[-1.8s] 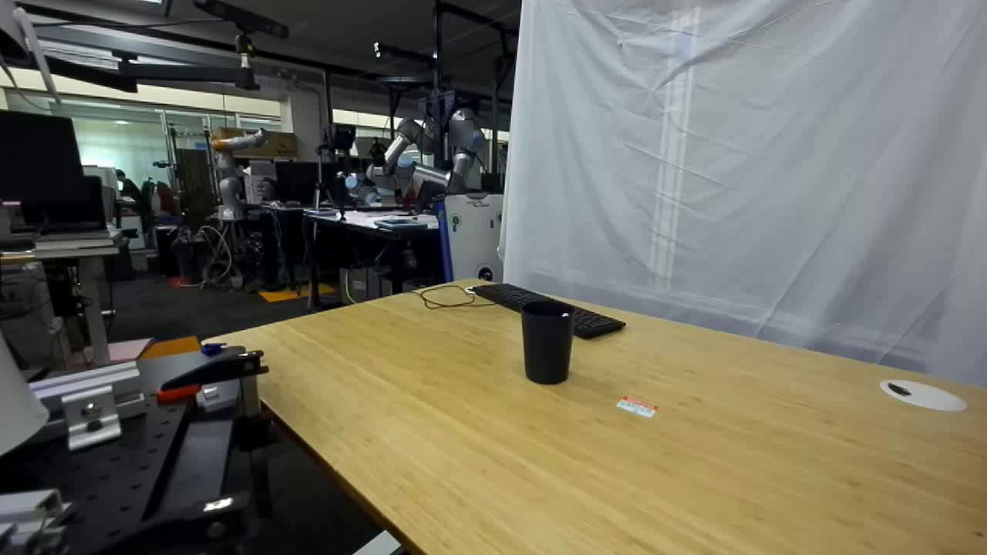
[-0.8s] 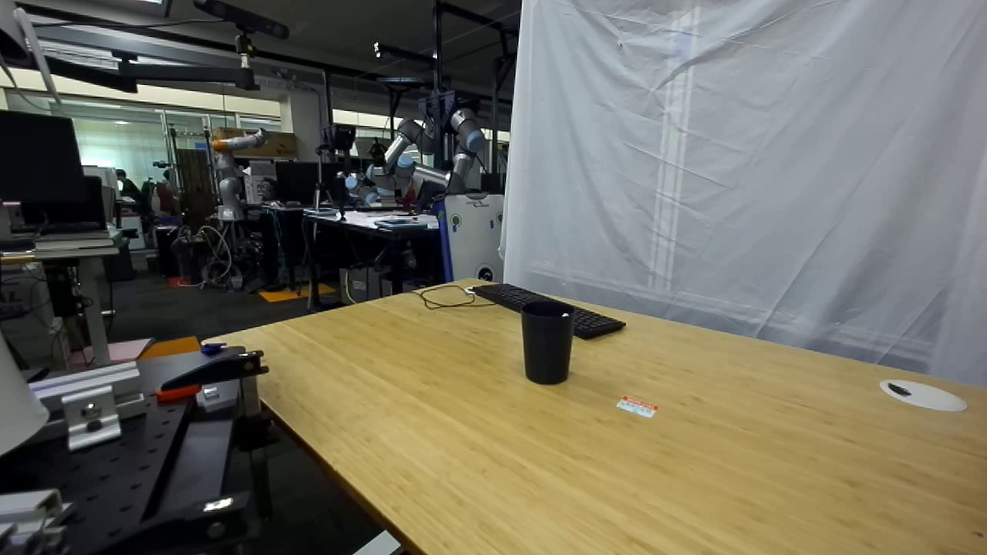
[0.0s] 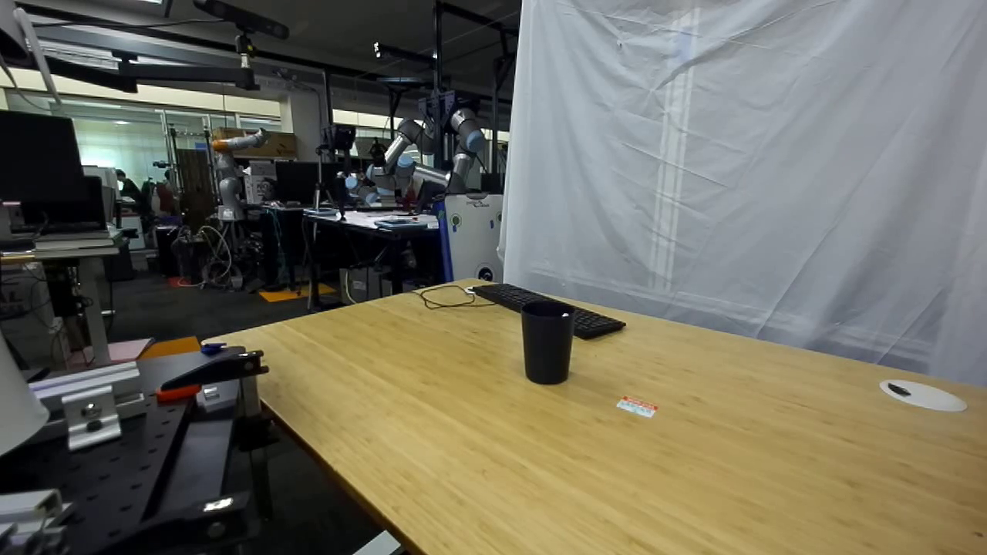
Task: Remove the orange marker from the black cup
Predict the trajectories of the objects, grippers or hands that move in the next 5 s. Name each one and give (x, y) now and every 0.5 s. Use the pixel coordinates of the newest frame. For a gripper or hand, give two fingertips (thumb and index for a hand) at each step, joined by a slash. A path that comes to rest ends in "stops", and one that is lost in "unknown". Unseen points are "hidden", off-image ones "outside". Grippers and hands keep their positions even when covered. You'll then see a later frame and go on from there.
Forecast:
human hand: outside outside outside outside (2, 152)/(11, 169) (13, 171)/(33, 191) (18, 195)/(41, 213) (14, 199)/(39, 217) (11, 202)/(37, 220) outside outside
gripper: outside (319, 19)/(322, 37) (361, 76)/(341, 88) (426, 98)/(381, 108) (461, 123)/(403, 128) (494, 146)/(429, 150) (532, 194)/(471, 198) (534, 227)/(475, 228) stops

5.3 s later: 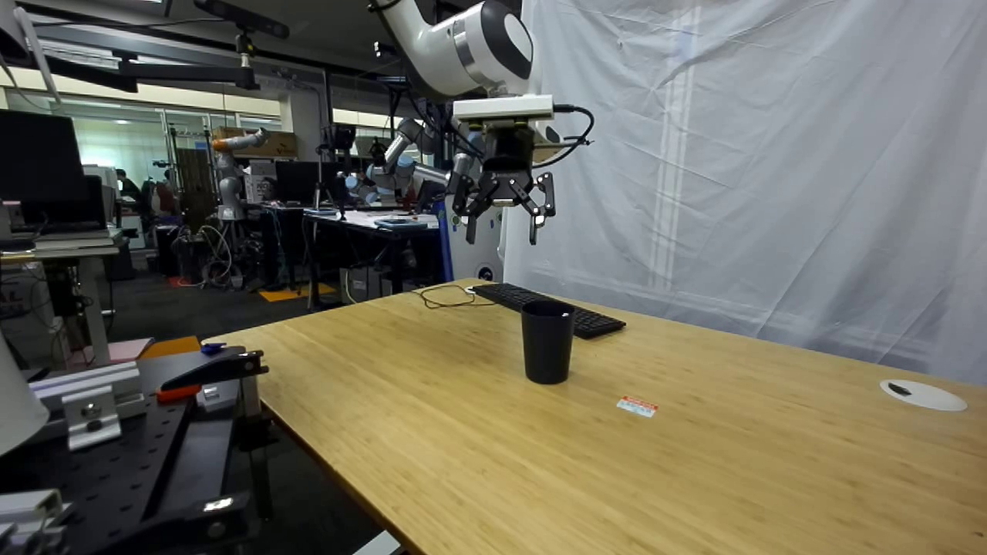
orange marker: (552, 344) (552, 344) (552, 344) (552, 344) (552, 344) (552, 344) (552, 344) (556, 344) (561, 345) (571, 347) (580, 345)
black cup: (547, 342) (547, 342) (547, 342) (547, 342) (547, 342) (547, 342) (547, 342) (552, 343) (557, 345) (567, 347) (575, 345)
gripper: (532, 243)/(475, 242) (536, 272)/(482, 271) (546, 284)/(496, 282) (560, 287)/(512, 287) (564, 298)/(520, 298) (566, 299)/(527, 299) (560, 304)/(543, 304) (560, 327)/(541, 327) (568, 326)/(544, 326) (576, 323)/(553, 324) (585, 315)/(561, 316)

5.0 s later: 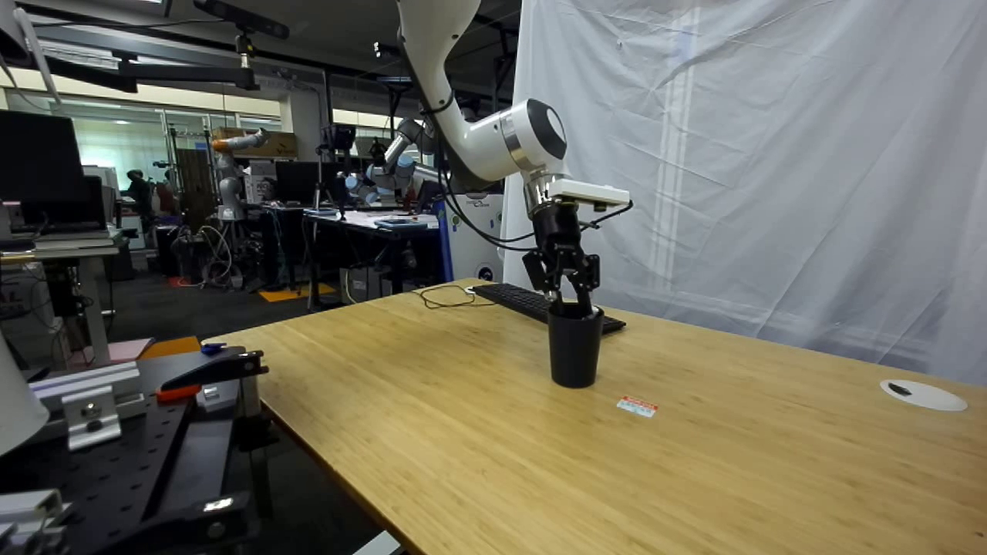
orange marker: (580, 345) (581, 345) (581, 345) (577, 345) (569, 345) (565, 348) (566, 316) (564, 266) (569, 258) (589, 282) (605, 311)
gripper: (585, 315)/(561, 316) (586, 311)/(562, 313) (584, 309)/(561, 311) (579, 317)/(554, 318) (574, 328)/(558, 328) (571, 331)/(562, 332) (580, 300)/(570, 301) (571, 244)/(560, 244) (579, 222)/(566, 222) (596, 252)/(582, 253) (610, 304)/(596, 304)

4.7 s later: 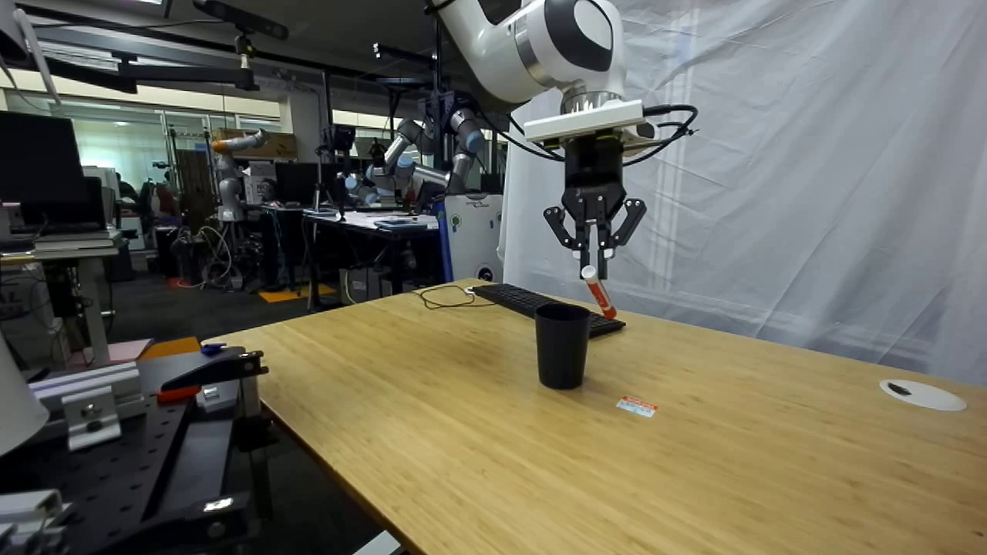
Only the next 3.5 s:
orange marker: (598, 293) (610, 328) (615, 350) (612, 378) (611, 415) (623, 428) (646, 445) (677, 467)
gripper: (602, 279)/(589, 279) (611, 320)/(598, 320) (609, 347)/(597, 346) (609, 354)/(597, 352) (616, 355)/(585, 350) (625, 350)/(572, 341) stops

